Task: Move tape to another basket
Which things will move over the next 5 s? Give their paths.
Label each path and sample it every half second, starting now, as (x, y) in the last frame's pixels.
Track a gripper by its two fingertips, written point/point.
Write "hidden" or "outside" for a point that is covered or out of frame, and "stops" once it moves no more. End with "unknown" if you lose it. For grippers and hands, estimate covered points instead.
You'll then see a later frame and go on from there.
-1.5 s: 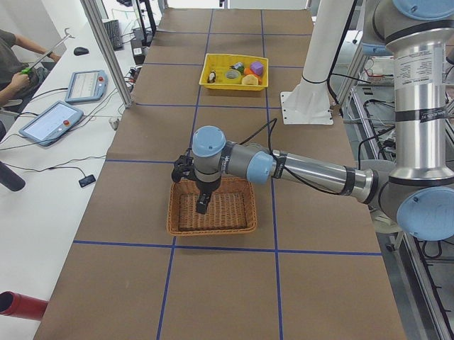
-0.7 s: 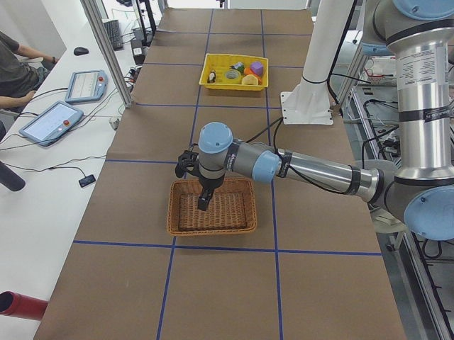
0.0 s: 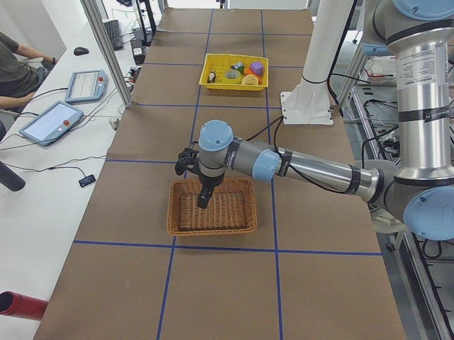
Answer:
yellow tape roll: (232, 76) (232, 76) (232, 76) (232, 76) (232, 76) (232, 76) (232, 76) (232, 76) (232, 76) (227, 71) (223, 65)
robot's left gripper: (204, 206)/(213, 185) (204, 206)/(213, 185) (204, 206)/(213, 185) (204, 204)/(213, 183) (204, 202)/(214, 181) (204, 200)/(214, 180) (204, 201)/(214, 180) (204, 200)/(214, 179) (204, 199)/(214, 178) (204, 199)/(214, 178) (202, 195)/(211, 174)
robot's right gripper: (221, 12)/(218, 6) (221, 12)/(217, 7) (220, 14)/(216, 8) (220, 24)/(214, 19) (216, 38)/(209, 34) (222, 55)/(215, 51) (228, 69)/(220, 64) (232, 76)/(224, 71) (231, 77)/(226, 73) (225, 71)/(224, 70) (218, 63)/(217, 62)

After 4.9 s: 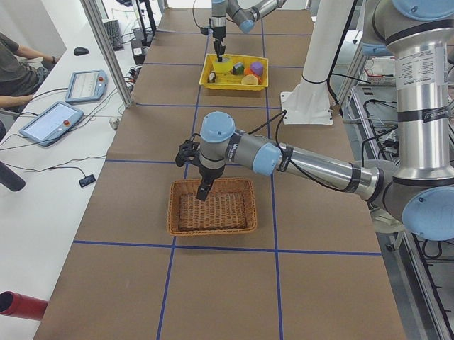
robot's left gripper: (203, 198)/(213, 177) (201, 182)/(207, 160) (201, 149)/(203, 127) (201, 124)/(200, 103) (203, 105)/(202, 84) (203, 95)/(202, 74) (206, 88)/(202, 67) (211, 83)/(205, 62) (222, 74)/(216, 55) (231, 68)/(224, 49) (232, 65)/(226, 48)
robot's right gripper: (220, 63)/(219, 62) (221, 62)/(220, 62) (221, 61)/(221, 61) (220, 61)/(219, 61) (225, 67)/(225, 69) (227, 68)/(227, 71) (227, 67)/(228, 70) (227, 65)/(228, 69) (230, 68)/(230, 71) stops

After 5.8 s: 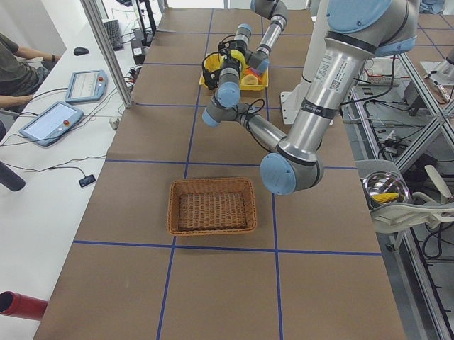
yellow tape roll: (233, 62) (224, 75) (215, 89) (207, 108) (203, 145) (198, 182) (202, 191) (208, 195) (214, 199) (215, 203) (214, 206)
robot's left gripper: (231, 57)/(229, 53) (231, 57)/(230, 53) (220, 70)/(219, 66) (208, 103)/(207, 99) (200, 141)/(201, 136) (199, 171)/(199, 166) (202, 182)/(202, 177) (212, 189)/(212, 184) (217, 189)/(217, 185) (215, 198)/(216, 194) (215, 203)/(216, 190)
robot's right gripper: (230, 64)/(233, 74) (231, 58)/(234, 74) (224, 55)/(225, 70) (218, 60)/(215, 70) (211, 59)/(208, 64) (209, 56)/(206, 55) (205, 48)/(201, 44) (203, 38)/(200, 34) (206, 36)/(204, 31) stops

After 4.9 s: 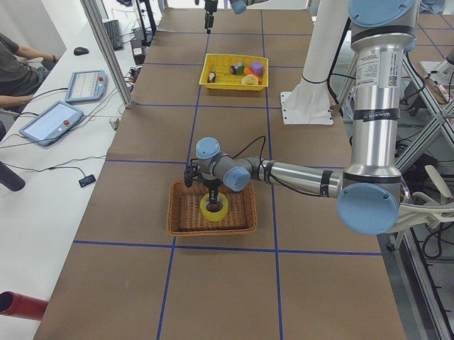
robot's left gripper: (215, 203)/(216, 193) (211, 195)/(213, 179) (201, 189)/(205, 170) (191, 201)/(199, 182) (188, 210)/(197, 190) (191, 216)/(201, 195) (193, 212)/(202, 190) (197, 210)/(207, 188) (201, 212)/(210, 189) (201, 221)/(209, 197) (204, 234)/(211, 209)
robot's right gripper: (208, 36)/(206, 32) (208, 35)/(206, 31) (206, 28)/(204, 23) (211, 16)/(209, 10) (222, 10)/(220, 4) (224, 9)/(222, 4) (224, 10)/(222, 5) (226, 8)/(224, 4) (226, 9)/(223, 3) (224, 11)/(221, 5) (221, 8)/(218, 2)

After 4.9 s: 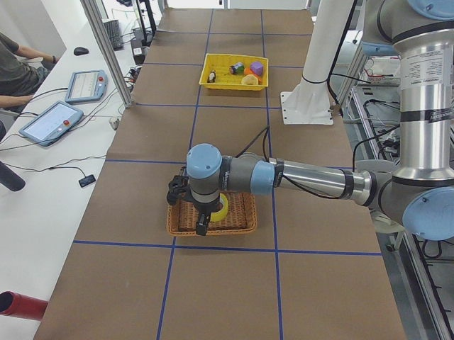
robot's left gripper: (204, 231)/(210, 207) (204, 235)/(210, 211) (205, 235)/(211, 211) (207, 239)/(212, 214) (208, 242)/(213, 216) (209, 245)/(212, 220) (208, 244)/(212, 219) (208, 240)/(212, 215) stops

